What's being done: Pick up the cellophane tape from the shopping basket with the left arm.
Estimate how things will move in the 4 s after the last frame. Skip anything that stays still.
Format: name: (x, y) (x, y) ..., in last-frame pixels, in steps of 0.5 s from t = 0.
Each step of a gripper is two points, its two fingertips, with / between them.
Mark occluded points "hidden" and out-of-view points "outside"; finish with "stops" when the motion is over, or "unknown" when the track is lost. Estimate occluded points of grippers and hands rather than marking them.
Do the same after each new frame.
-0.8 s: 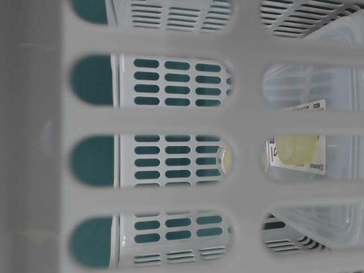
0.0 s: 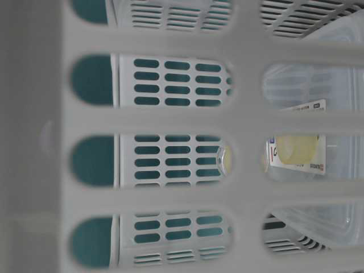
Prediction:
yellowish cellophane tape roll: (296, 142) (296, 142) (296, 142) (296, 142) (274, 143) (114, 134) (54, 133) stops
black robot gripper: outside (144, 167)/(140, 159) (227, 155)/(215, 149) (310, 144)/(291, 139) (300, 139)/(288, 136) (134, 125)/(127, 125) (72, 123)/(66, 123) stops

